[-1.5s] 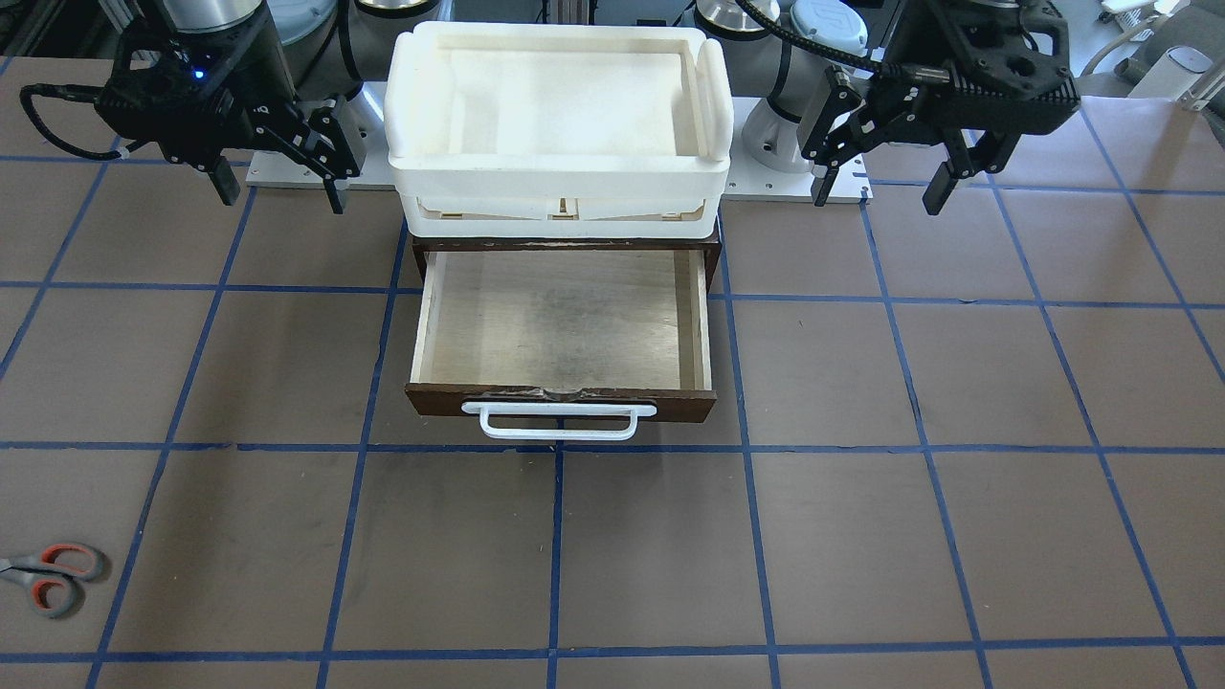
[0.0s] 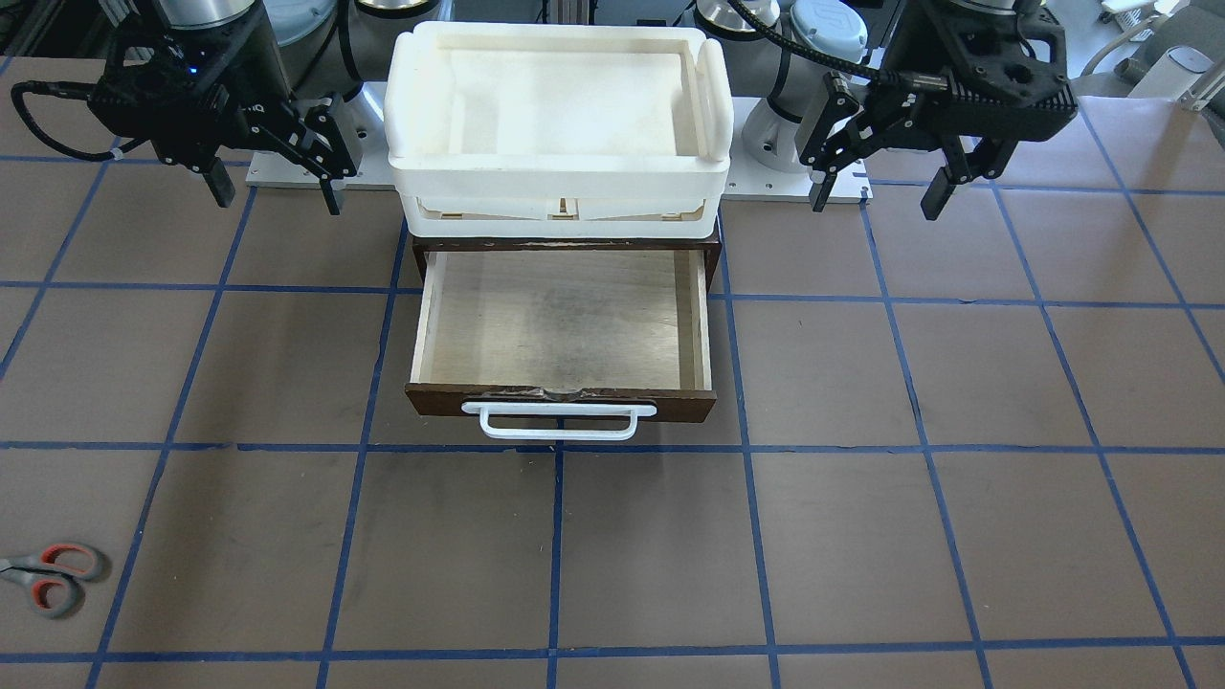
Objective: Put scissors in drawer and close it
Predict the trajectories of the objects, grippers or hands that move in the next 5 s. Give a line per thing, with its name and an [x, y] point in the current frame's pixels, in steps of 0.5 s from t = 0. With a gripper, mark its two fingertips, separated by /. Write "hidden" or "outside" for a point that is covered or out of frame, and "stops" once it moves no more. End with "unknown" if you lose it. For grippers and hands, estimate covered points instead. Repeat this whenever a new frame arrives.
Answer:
left gripper: [224, 205]/[335, 212] [218, 222]/[330, 224] [211, 239]/[326, 236] [152, 283]/[266, 263] [74, 341]/[176, 306] [22, 390]/[102, 355] [0, 438]/[58, 400] [0, 485]/[40, 441] [0, 528]/[27, 481] [0, 567]/[23, 513] [0, 590]/[35, 523]

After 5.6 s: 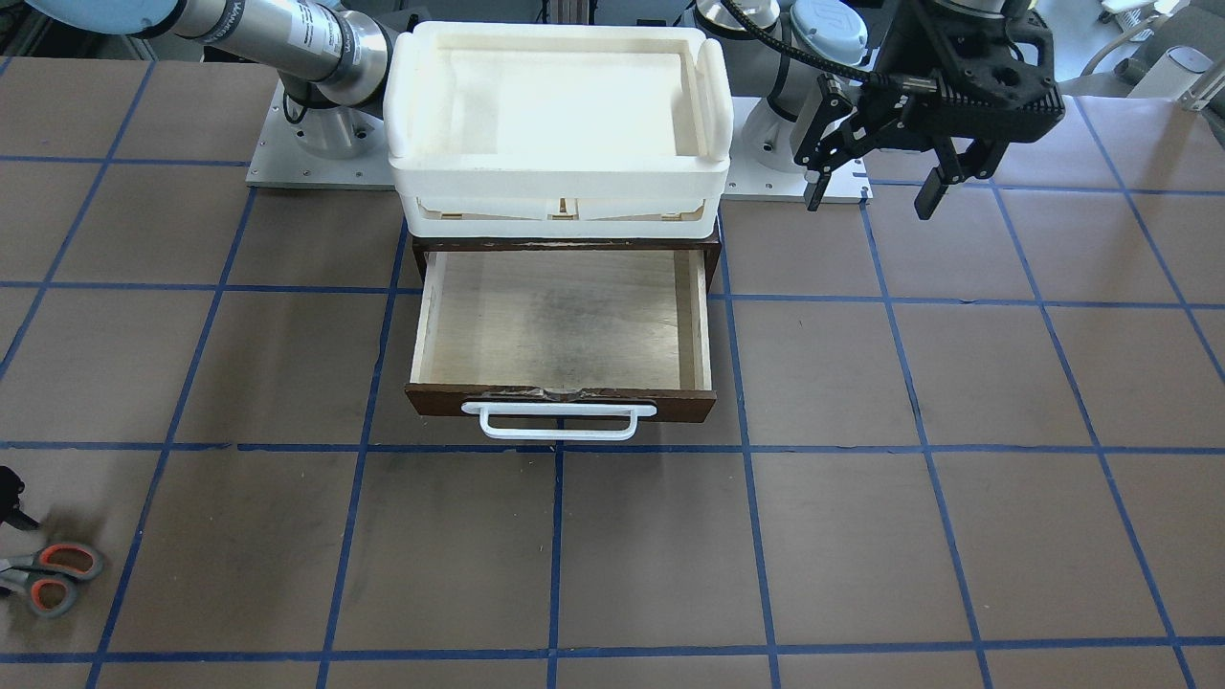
orange and grey scissors: [19, 572] [14, 558] [16, 542] [81, 501] [163, 461] [310, 418] [457, 375] [543, 345] [562, 331] [566, 338] [568, 349]
left gripper: [0, 593]/[36, 528] [0, 571]/[17, 533] [5, 548]/[5, 534] [57, 510]/[60, 497] [129, 472]/[132, 459] [280, 430]/[282, 417] [432, 388]/[432, 374] [522, 359]/[522, 345] [546, 345]/[546, 331] [549, 351]/[549, 337] [548, 360]/[548, 345]

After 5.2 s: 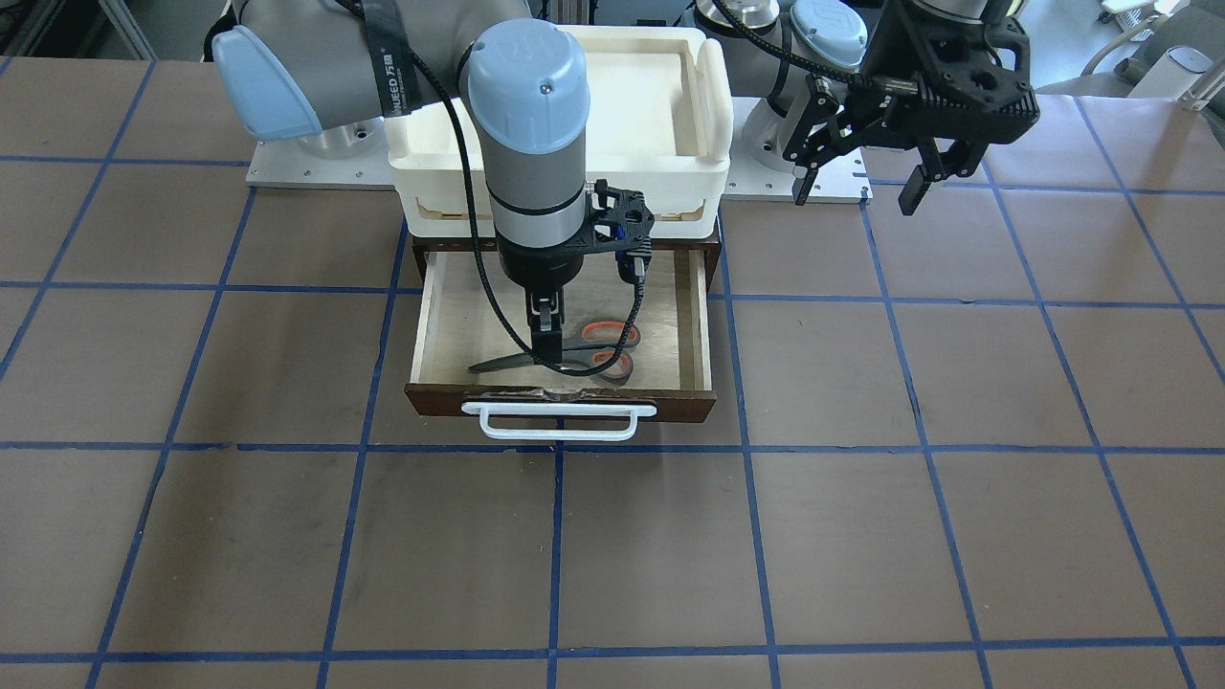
left gripper: [547, 364]/[547, 348] [436, 378]/[505, 340] [326, 386]/[428, 358] [218, 390]/[333, 390] [219, 350]/[333, 351] [220, 310]/[333, 312] [219, 293]/[332, 295] stops
right gripper: [798, 205]/[905, 214] [801, 210]/[908, 220] [793, 225]/[899, 238] [779, 246]/[884, 263] [732, 334]/[810, 344] [686, 421]/[736, 424] [652, 470]/[687, 470] [628, 490]/[657, 490] [603, 510]/[627, 510] [594, 507]/[615, 507] [588, 500]/[607, 500]

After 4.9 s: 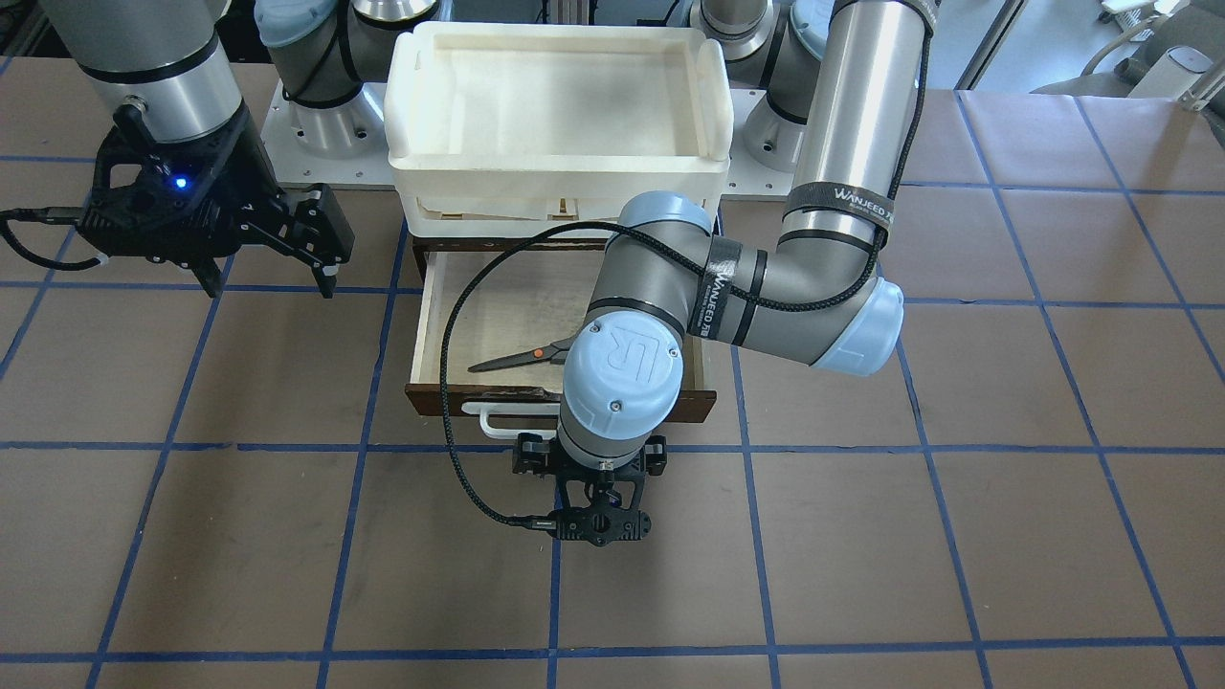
orange and grey scissors: [569, 352] [569, 352] [569, 350] [569, 344] [570, 336] [571, 327] [571, 317] [572, 307] [572, 296] [572, 285] hidden
wooden drawer with white handle: [561, 339] [561, 339] [561, 337] [561, 331] [562, 323] [563, 314] [564, 304] [564, 293] [565, 283] [567, 272] [567, 266]
right gripper: [590, 501]/[609, 501] [584, 493]/[603, 493] [582, 485]/[601, 485] [583, 477]/[602, 477] [586, 467]/[605, 467] [586, 456]/[605, 456] [582, 442]/[601, 442] [578, 428]/[598, 428] [577, 411]/[596, 411] [578, 390]/[597, 390] [580, 375]/[599, 375]

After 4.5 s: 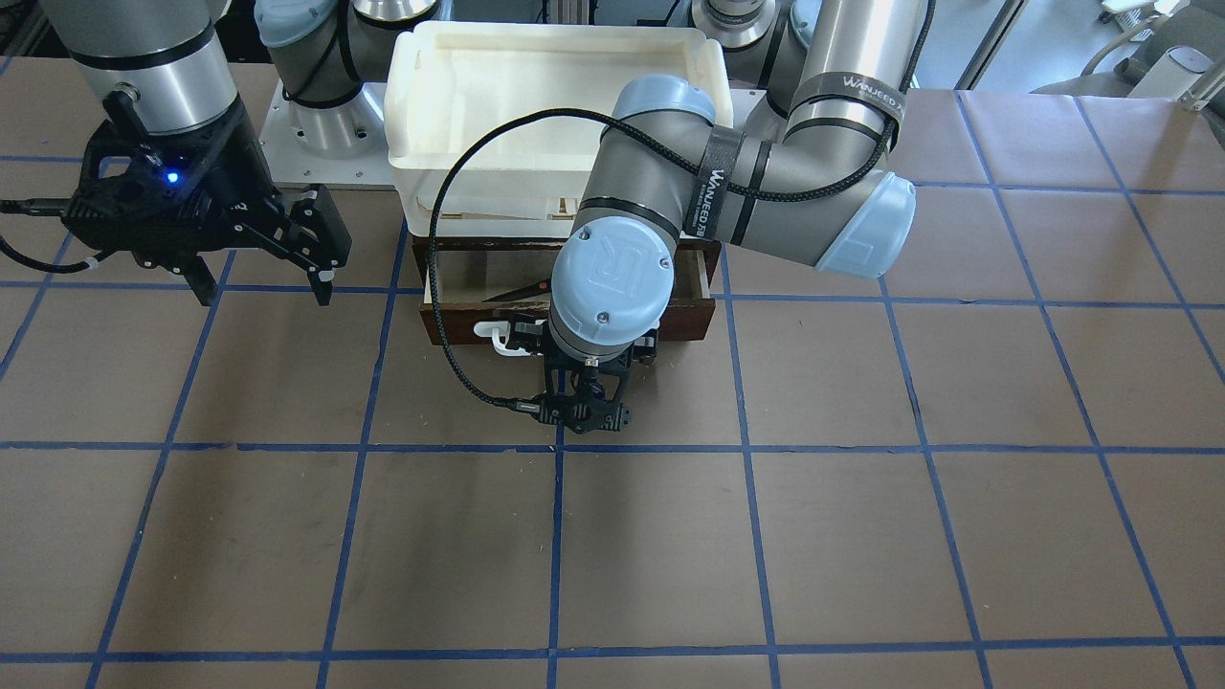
wooden drawer with white handle: [567, 272] [567, 266] [567, 260] [567, 255] [567, 255] [567, 255] [567, 255] [567, 253] stops
left gripper: [205, 304]/[324, 304] [206, 306]/[324, 306] [207, 308]/[325, 308] [209, 310]/[325, 310] [205, 311]/[323, 311] [202, 313]/[320, 313] [199, 314]/[318, 314] [186, 310]/[306, 314] [169, 306]/[290, 314] [168, 298]/[290, 307] [207, 284]/[325, 285]
right gripper: [578, 390]/[597, 390] [580, 376]/[599, 376] [582, 361]/[601, 361] [584, 347]/[603, 347] [585, 363]/[604, 363] [586, 380]/[605, 380] [587, 396]/[607, 396] [585, 391]/[604, 391] [584, 382]/[604, 382] [584, 374]/[604, 374] [586, 369]/[606, 369]

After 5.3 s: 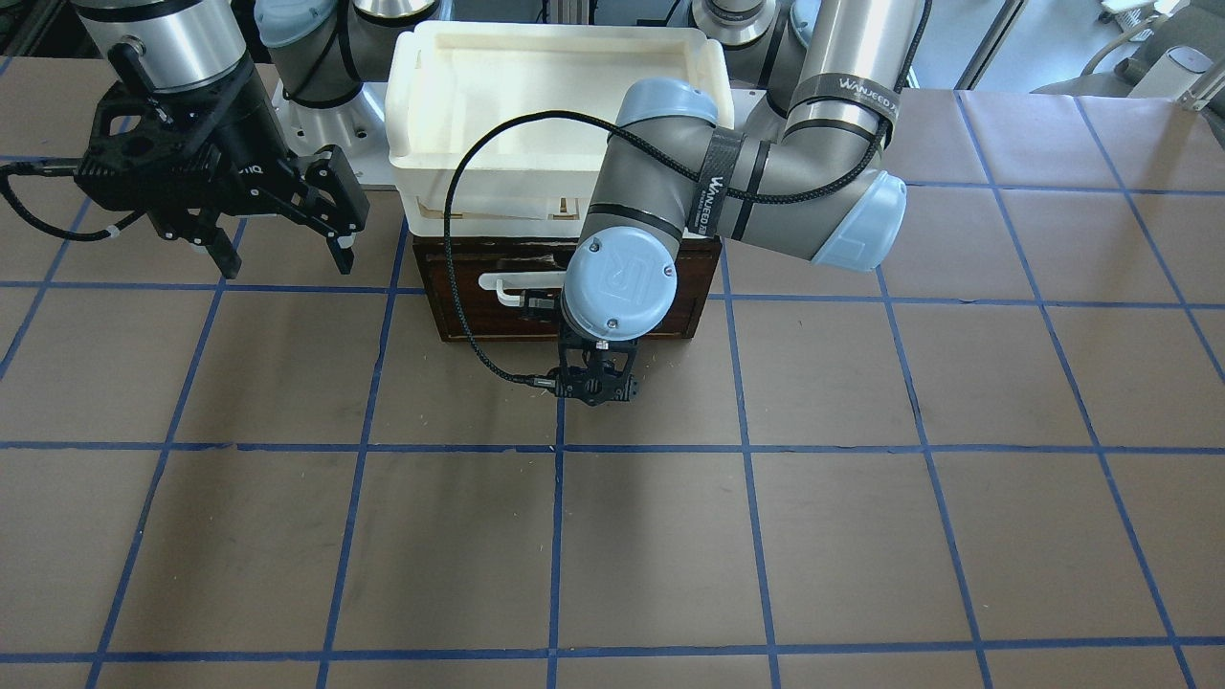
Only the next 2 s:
left gripper: [230, 276]/[346, 272] [238, 264]/[351, 260] [246, 253]/[355, 249] stops
right gripper: [588, 366]/[607, 366] [641, 337]/[673, 337] [695, 307]/[739, 307] [753, 277]/[827, 279] [811, 245]/[919, 251]

